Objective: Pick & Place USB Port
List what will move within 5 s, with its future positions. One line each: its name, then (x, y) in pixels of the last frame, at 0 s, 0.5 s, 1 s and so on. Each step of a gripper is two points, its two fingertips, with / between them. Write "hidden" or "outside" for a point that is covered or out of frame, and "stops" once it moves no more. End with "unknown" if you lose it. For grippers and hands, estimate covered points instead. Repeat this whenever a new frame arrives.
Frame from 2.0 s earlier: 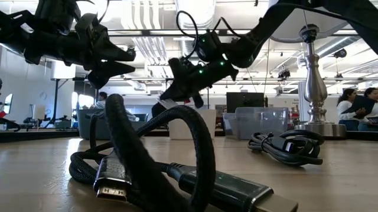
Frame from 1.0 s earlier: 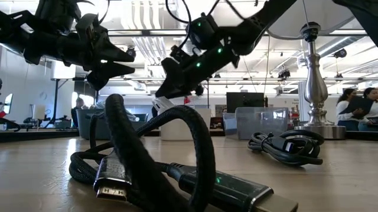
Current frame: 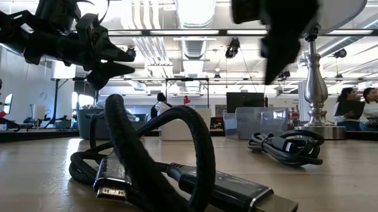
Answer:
white coiled cable: hidden hidden hidden hidden (357, 104) (239, 31) (219, 58) (226, 69) (216, 65) (203, 78) (193, 74)
robot's left gripper: (133, 69)/(133, 60) (136, 57)/(136, 48) (136, 58)/(137, 49) (136, 56)/(138, 47) (137, 53)/(138, 43) (144, 37)/(141, 23) (186, 49)/(187, 32) (200, 51)/(201, 34) (199, 60)/(201, 45) (198, 61)/(199, 59) (188, 60)/(189, 58)
robot's right gripper: (268, 71)/(266, 83) outside outside outside (347, 116)/(345, 115) (238, 26)/(238, 25) (224, 45)/(225, 44) (227, 56)/(228, 55) (221, 52)/(222, 51) (217, 58)/(221, 56) (219, 53)/(224, 50)

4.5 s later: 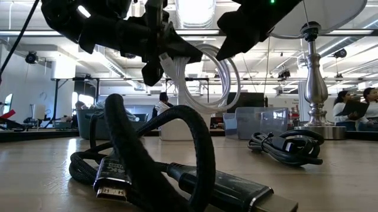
white coiled cable: (203, 78) (193, 74) (182, 70) (182, 94) (180, 104) (179, 106) stops
robot's left gripper: (198, 61)/(199, 59) (188, 60)/(189, 58) (176, 55)/(178, 53) (180, 87)/(182, 85) (168, 98)/(171, 96) (166, 91)/(172, 89) (156, 73)/(161, 71) (154, 72)/(159, 70) (155, 76)/(160, 74) stops
robot's right gripper: (217, 58)/(221, 56) (219, 53)/(224, 50) (221, 48)/(227, 44) (221, 48)/(227, 45) (220, 52)/(226, 49) (216, 64)/(220, 63) (217, 71)/(222, 73) (241, 100)/(249, 106) (265, 129)/(277, 136) (259, 133)/(271, 139) (249, 141)/(262, 148)

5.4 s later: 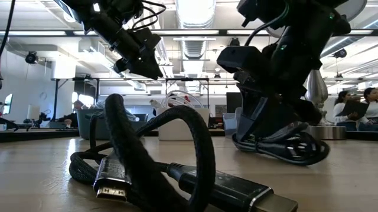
black bundled USB cable: (281, 145) (268, 107) (254, 58) (260, 79) (259, 95) (258, 112) (259, 119) (260, 127) stops
robot's left gripper: (154, 76)/(159, 74) (154, 76)/(159, 74) (154, 76)/(159, 74) (154, 76)/(159, 74) (154, 76)/(159, 74) (154, 77)/(159, 75) (153, 78)/(158, 76) (157, 81)/(161, 78) (160, 78)/(162, 74) (161, 76)/(164, 72) (161, 66)/(161, 61)
robot's right gripper: (238, 142)/(247, 146) (220, 92)/(221, 92) (237, 37)/(237, 37) (250, 66)/(251, 65) (252, 91)/(253, 90) (249, 101)/(253, 99) (242, 102)/(248, 100) (211, 78)/(218, 77) (188, 48)/(194, 59) (179, 72)/(185, 86) (125, 79)/(138, 102)

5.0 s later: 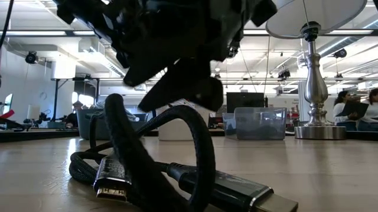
black braided HDMI cable: (168, 162) (168, 161) (167, 160) (167, 159) (174, 155) (183, 145) (233, 81) (246, 60) (249, 98) (244, 118) (243, 118)
robot's left gripper: (161, 66)/(161, 61) (151, 56)/(149, 49) (145, 56)/(142, 49) (144, 56)/(141, 50) (144, 56)/(141, 50) (144, 56)/(141, 50) (145, 56)/(141, 49) (145, 55)/(141, 48) (144, 55)/(141, 48) (143, 59)/(140, 52) (137, 72)/(134, 66)
robot's right gripper: (125, 79)/(138, 102) (95, 125)/(120, 144) (90, 105)/(115, 124) (115, 131)/(141, 144) (119, 165)/(141, 171) (129, 167)/(129, 167) (222, 86)/(222, 86) (238, 42)/(238, 42) (246, 89)/(246, 89) (238, 115)/(239, 115) (237, 118)/(239, 115)

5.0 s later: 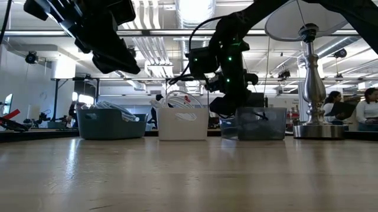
black cable with red strap: hidden hidden hidden hidden hidden hidden hidden (27, 145) (75, 110) (90, 88) (93, 83)
robot's left gripper: (137, 72)/(134, 66) (136, 70)/(134, 63) (82, 70)/(68, 63) outside outside outside outside (3, 141)/outside (69, 106)/(67, 106) (87, 84)/(86, 84) (89, 81)/(88, 80)
robot's right gripper: (237, 118)/(239, 115) (235, 106)/(240, 101) (230, 77)/(236, 74) (226, 60)/(232, 59) (226, 60)/(233, 58) (233, 69)/(238, 66) (230, 70)/(235, 67) (217, 64)/(223, 63) (162, 33)/(167, 40) (115, 41)/(121, 48) (106, 49)/(118, 54)

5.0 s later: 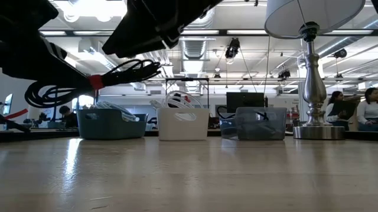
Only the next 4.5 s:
black cable with red strap: (93, 83) (97, 74) (100, 77) (105, 79) (189, 69) (245, 73) (251, 99) (258, 111) stops
robot's left gripper: (89, 81)/(88, 80) (92, 69)/(91, 69) (92, 70)/(91, 69) (93, 70)/(91, 68) (93, 71)/(90, 68) (93, 71)/(90, 68) (92, 71)/(90, 69) (92, 72)/(90, 69) (91, 18)/(86, 10) (84, 32)/(81, 28)
robot's right gripper: (106, 49)/(118, 54) (109, 71)/(120, 72) (114, 74)/(116, 74) (117, 75)/(119, 76) (186, 72)/(188, 71) (241, 74)/(244, 72) (251, 101)/(255, 98) (250, 104)/(258, 98) (236, 68)/(242, 65) outside/(286, 2)

